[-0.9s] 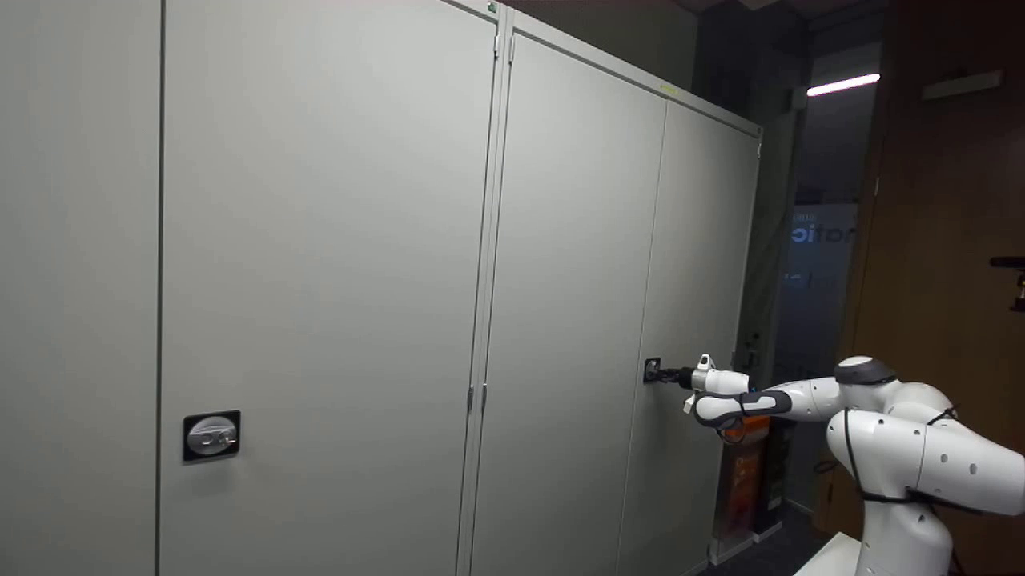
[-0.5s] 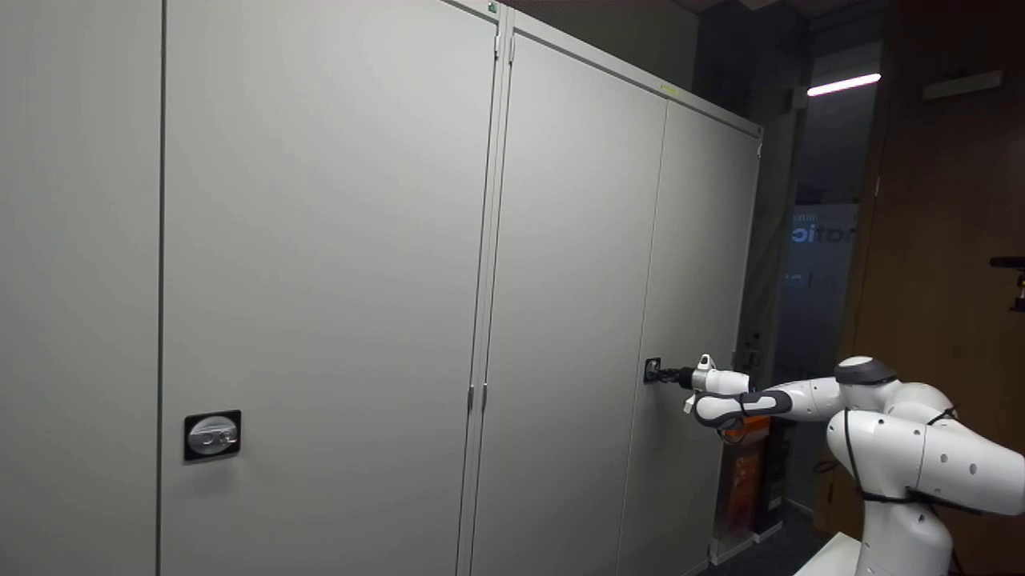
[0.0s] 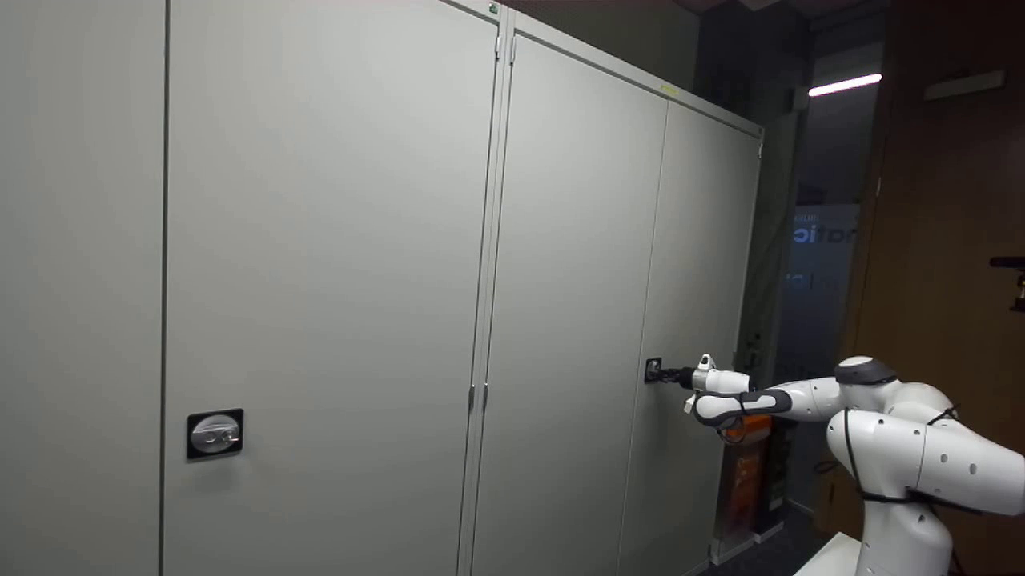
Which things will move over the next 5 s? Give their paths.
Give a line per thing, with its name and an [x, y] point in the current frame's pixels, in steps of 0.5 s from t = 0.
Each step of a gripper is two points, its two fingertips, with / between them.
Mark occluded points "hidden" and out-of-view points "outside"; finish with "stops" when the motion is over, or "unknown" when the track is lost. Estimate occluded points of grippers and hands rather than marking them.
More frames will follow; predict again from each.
gripper: [653, 371]/[648, 373] [660, 371]/[648, 375] [668, 392]/[653, 395] [680, 400]/[663, 401] [689, 394]/[672, 393] [702, 392]/[684, 389] [709, 388]/[694, 384] [729, 375]/[719, 373] [731, 353]/[728, 353] [726, 341]/[726, 344] [714, 336]/[715, 340]

